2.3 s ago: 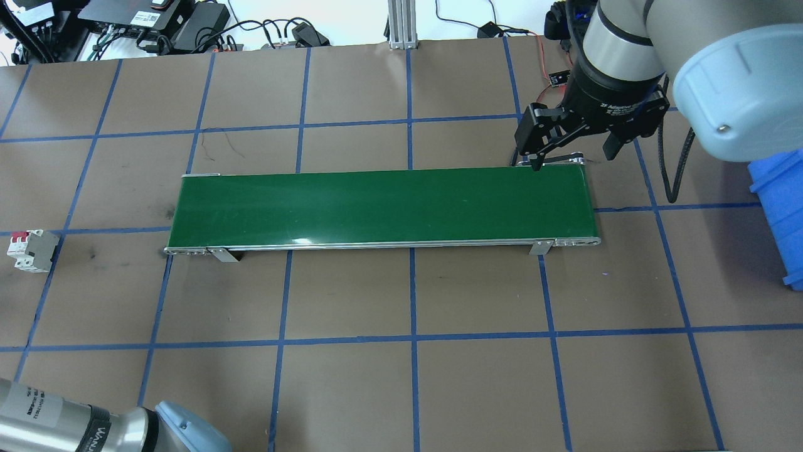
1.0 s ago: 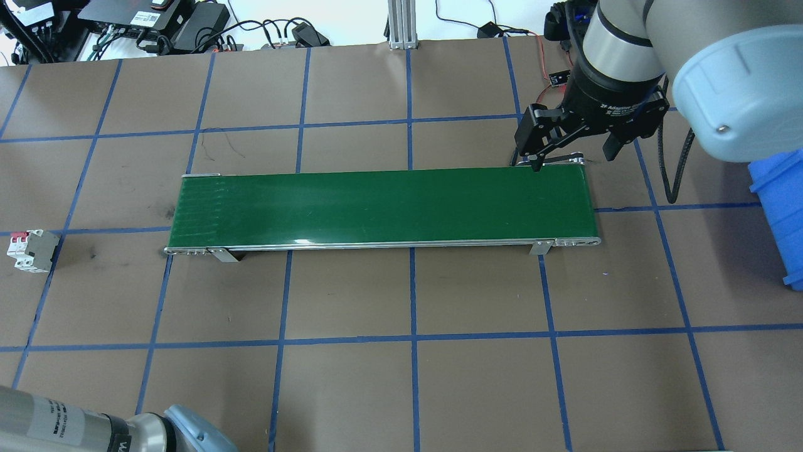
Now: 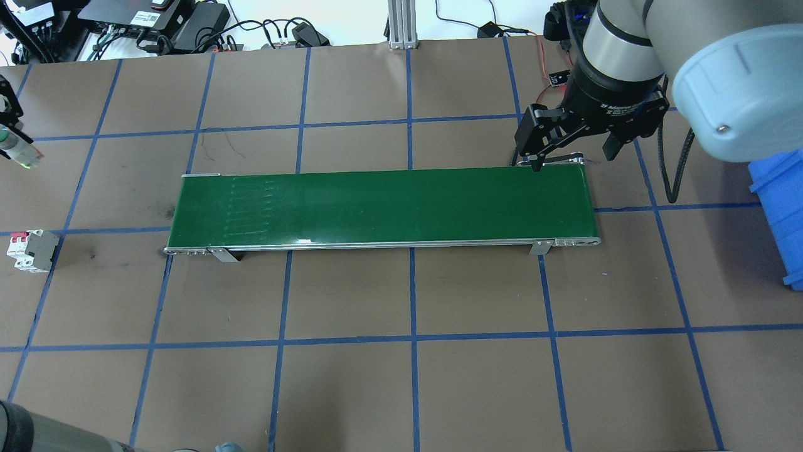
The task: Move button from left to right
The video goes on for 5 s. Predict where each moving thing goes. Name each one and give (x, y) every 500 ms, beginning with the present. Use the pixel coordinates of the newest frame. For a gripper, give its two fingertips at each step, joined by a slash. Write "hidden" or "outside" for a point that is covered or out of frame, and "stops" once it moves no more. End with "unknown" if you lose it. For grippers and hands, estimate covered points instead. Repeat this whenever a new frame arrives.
green push button: (20, 149) (121, 156) (188, 184) (207, 195) (210, 199) (219, 200) (237, 200) (262, 200) (288, 199) (315, 198) (342, 198)
left gripper: (9, 158)/(31, 141) (112, 168)/(126, 147) (181, 194)/(188, 175) (200, 205)/(205, 185) (203, 209)/(208, 188) (205, 211)/(210, 188) (195, 215)/(208, 184) (161, 206)/(194, 167) (107, 158)/(165, 134) (104, 104)/(178, 93) (112, 89)/(194, 82)
right gripper: (537, 171)/(610, 159) (537, 171)/(610, 159) (537, 171)/(610, 159) (537, 171)/(610, 159) (537, 171)/(610, 159) (536, 171)/(610, 160) (534, 172)/(608, 160) (527, 177)/(596, 165) (515, 194)/(576, 183) (501, 206)/(555, 195) (492, 203)/(545, 194)

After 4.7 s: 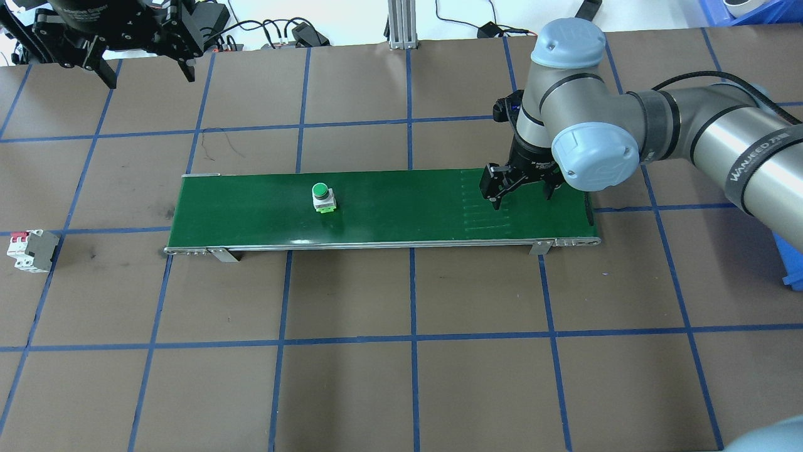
green push button: (324, 198) (350, 198) (377, 196) (406, 196) (433, 195) (463, 194) (494, 193) (517, 193) (547, 176) (642, 132) hidden
left gripper: (113, 88)/(192, 80) (112, 90)/(195, 82) (125, 95)/(207, 88) (138, 99)/(218, 93) (140, 102)/(219, 97) (142, 107)/(220, 102) stops
right gripper: (496, 208)/(548, 198) (490, 200)/(543, 192) (490, 186)/(537, 188) (495, 175)/(539, 188) (494, 173)/(540, 187) (484, 176)/(531, 188) (477, 188)/(525, 194) (500, 196)/(535, 193) (533, 182)/(561, 173) (627, 141)/(656, 125) outside

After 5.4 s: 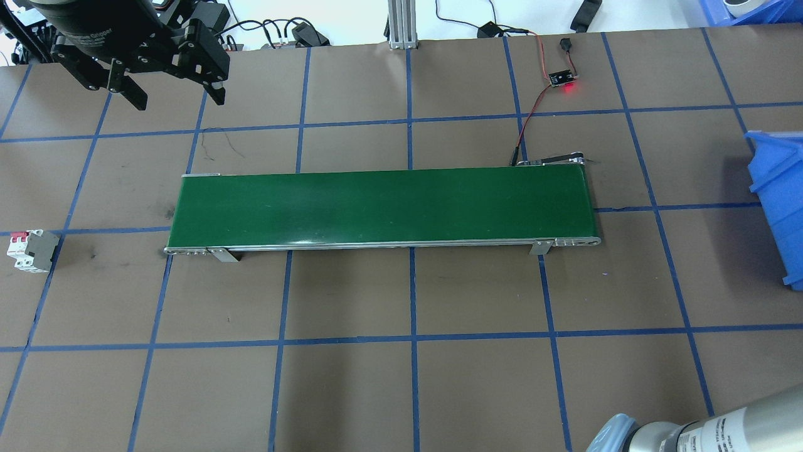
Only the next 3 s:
right gripper: outside outside outside outside outside (757, 154)/(802, 133) (639, 160)/(702, 135)

